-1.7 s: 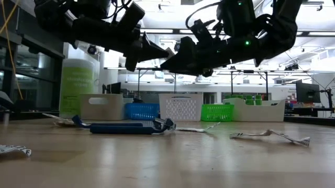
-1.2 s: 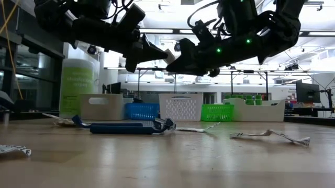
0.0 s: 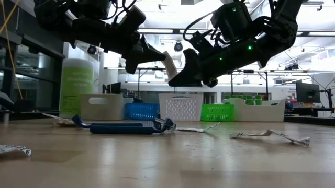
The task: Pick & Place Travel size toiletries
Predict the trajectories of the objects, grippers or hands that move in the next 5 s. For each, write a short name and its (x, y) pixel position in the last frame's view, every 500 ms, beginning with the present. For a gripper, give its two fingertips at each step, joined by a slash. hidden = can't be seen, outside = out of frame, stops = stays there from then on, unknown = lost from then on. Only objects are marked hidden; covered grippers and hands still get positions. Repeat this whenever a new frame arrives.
paper-wrapped bandage: (170, 66) (169, 67) (170, 66) (171, 66) (182, 69) (206, 84) (217, 99) hidden hidden hidden hidden
robot's left gripper: (165, 58)/(165, 58) (164, 60)/(164, 60) (167, 58)/(167, 58) (167, 58)/(167, 58) (161, 55)/(165, 61) (146, 57)/(150, 62) (137, 59)/(140, 63) (119, 73)/(123, 75) (78, 101)/(83, 99) (48, 106)/(55, 100) (41, 118)/(54, 104)
robot's right gripper: (170, 84)/(171, 84) (170, 75)/(178, 79) (170, 69)/(175, 73) (170, 70)/(170, 70) (177, 77)/(177, 77) (214, 83)/(214, 83) (216, 99)/(218, 100) (215, 93)/(223, 95) (219, 74)/(225, 75) (224, 76)/(228, 77) (226, 77)/(230, 78)

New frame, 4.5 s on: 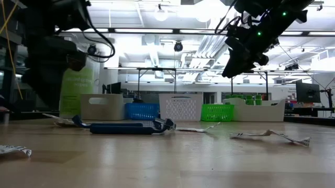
paper-wrapped bandage: (59, 119) (59, 119) (59, 119) (59, 119) (60, 119) (61, 119) (65, 121) (68, 122) stops
robot's left gripper: (50, 105)/(56, 100) (42, 117)/(55, 103) (39, 124)/(55, 109) (39, 125)/(58, 110) (44, 124)/(59, 112) (51, 117)/(66, 104) (55, 119)/(69, 106) (65, 108)/(73, 99) (67, 124)/(75, 120) (78, 118)/(73, 118) (87, 116)/(82, 117)

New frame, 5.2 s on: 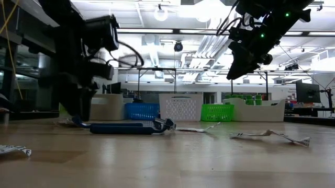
paper-wrapped bandage: (69, 122) (72, 119) (76, 119) (102, 113) (161, 83) (180, 66) (180, 65) (190, 69) (201, 75) (213, 81) (215, 95)
paper-wrapped bandage: (72, 124) (75, 124) (76, 124) (82, 124) stops
robot's left gripper: (85, 121)/(79, 123) (80, 130)/(74, 132) (76, 131)/(76, 131) (104, 105)/(104, 105) (158, 81)/(158, 81) (173, 57)/(173, 57) (173, 58)/(173, 58) (173, 58)/(173, 58) (170, 58)/(172, 60) (161, 62)/(166, 66) (160, 64)/(165, 68)
robot's right gripper: (228, 79)/(233, 79) (229, 79)/(233, 79) (229, 79)/(233, 79) (228, 80)/(232, 80) (222, 83)/(225, 86) (216, 70)/(217, 71) (184, 72)/(190, 74) (183, 69)/(185, 71) (187, 72)/(187, 72) (217, 81)/(217, 81) (218, 99)/(219, 99)

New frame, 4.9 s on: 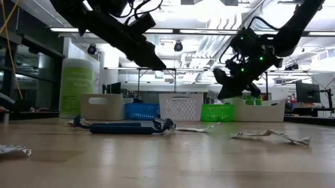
robot's left gripper: (160, 64)/(166, 68) (156, 66)/(162, 70) (133, 66)/(138, 68) (116, 76)/(121, 76) (80, 94)/(82, 96) (71, 110)/(62, 115) (79, 117)/(78, 111) (64, 119)/(65, 106) (65, 129)/(67, 116) (56, 135)/(60, 119) (55, 134)/(58, 124)
robot's right gripper: (218, 97)/(219, 98) (215, 96)/(219, 98) (212, 76)/(215, 80) (230, 57)/(227, 63) (230, 53)/(228, 57) (229, 51)/(227, 55) (231, 53)/(229, 57) (234, 57)/(231, 61) stops

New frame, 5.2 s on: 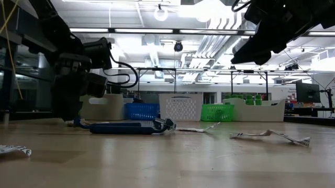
paper-wrapped bandage: (87, 124) (87, 124) (88, 123) (110, 112) (145, 84) (162, 66) (167, 67) (168, 67) (171, 66) (181, 72) (207, 88)
robot's left gripper: (55, 134)/(57, 126) (57, 134)/(58, 131) (61, 133)/(61, 133) (89, 114)/(89, 114) (136, 91)/(136, 91) (158, 72)/(158, 72) (161, 75)/(161, 75) (162, 74)/(162, 74) (161, 74)/(162, 74) (149, 78)/(153, 83) (146, 84)/(150, 88)
robot's right gripper: (234, 58)/(231, 62) (235, 60)/(233, 64) (235, 60)/(233, 64) (231, 58)/(229, 62) (196, 73)/(199, 78) (179, 62)/(184, 68) (168, 55)/(174, 60) (169, 62)/(172, 65) (171, 63)/(171, 63) (181, 65)/(181, 65) (209, 76)/(209, 76)

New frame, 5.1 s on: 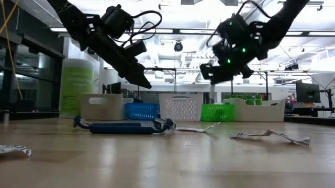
paper-wrapped bandage: (212, 91) (217, 97) hidden hidden hidden hidden hidden hidden hidden hidden hidden
small wrapped bandage: hidden hidden hidden hidden hidden hidden hidden hidden hidden (153, 102) (163, 92)
robot's left gripper: (146, 84)/(150, 88) (147, 84)/(151, 88) (139, 89)/(142, 90) (104, 111)/(90, 111) (108, 106)/(89, 107) (108, 119)/(88, 121) (103, 132)/(83, 134) (95, 137)/(91, 137) (117, 124)/(116, 124) (158, 96)/(158, 97) (165, 87)/(165, 87)
robot's right gripper: (211, 82)/(211, 82) (214, 91)/(217, 91) (207, 87)/(214, 88) (206, 83)/(212, 84) (205, 83)/(212, 84) (205, 83)/(211, 84) (205, 83)/(211, 84) (203, 83)/(209, 84) (193, 83)/(197, 85) (183, 88)/(183, 88) (178, 85)/(179, 81)

